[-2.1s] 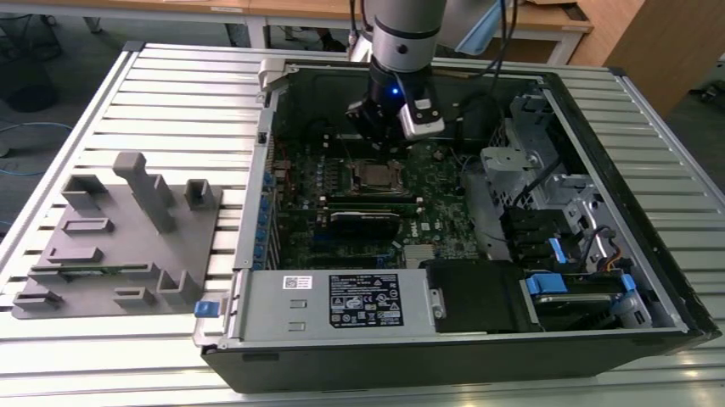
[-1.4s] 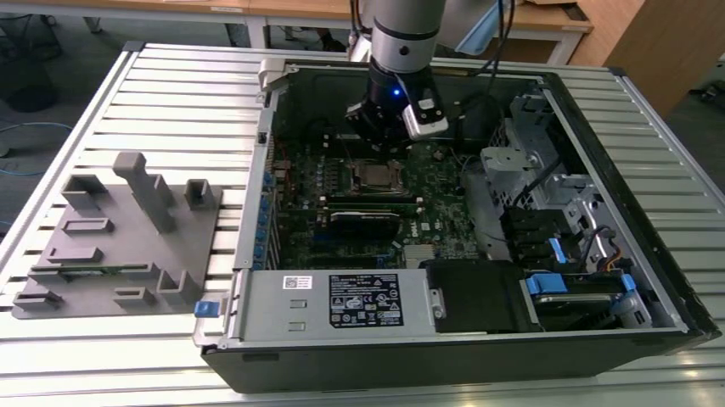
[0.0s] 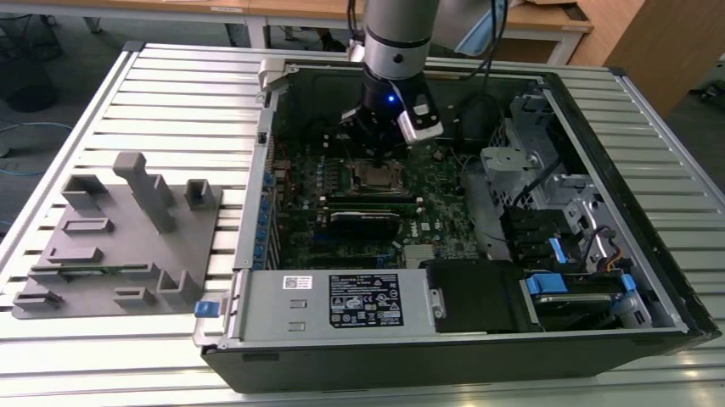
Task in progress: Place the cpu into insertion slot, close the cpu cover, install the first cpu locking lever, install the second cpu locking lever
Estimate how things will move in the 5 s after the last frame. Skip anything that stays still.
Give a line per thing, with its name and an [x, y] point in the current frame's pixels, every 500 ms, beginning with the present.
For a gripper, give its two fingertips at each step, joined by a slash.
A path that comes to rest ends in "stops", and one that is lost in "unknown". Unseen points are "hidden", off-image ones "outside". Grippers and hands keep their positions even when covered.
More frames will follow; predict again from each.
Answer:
gripper: [379, 173]/[379, 173] [373, 173]/[373, 173] [367, 173]/[367, 173] [364, 174]/[363, 174] [362, 175]/[362, 175] [362, 178]/[362, 178] stops

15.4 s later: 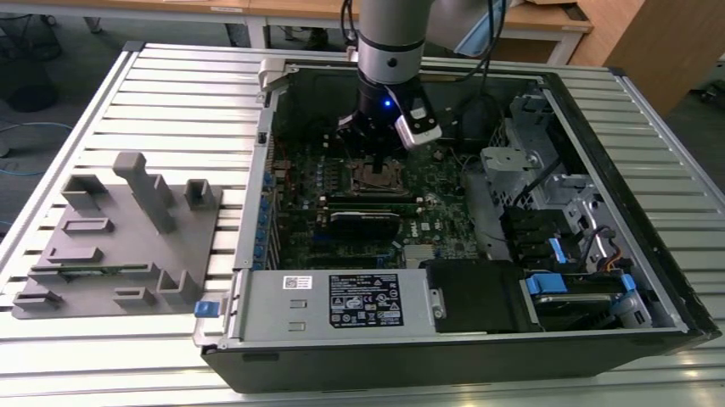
gripper: [379, 178]/[379, 178] [379, 176]/[379, 176] [380, 173]/[379, 173] [380, 172]/[380, 172] [380, 172]/[380, 172] [380, 172]/[380, 172] [377, 172]/[377, 172] [372, 172]/[372, 172] [366, 171]/[366, 171] stops

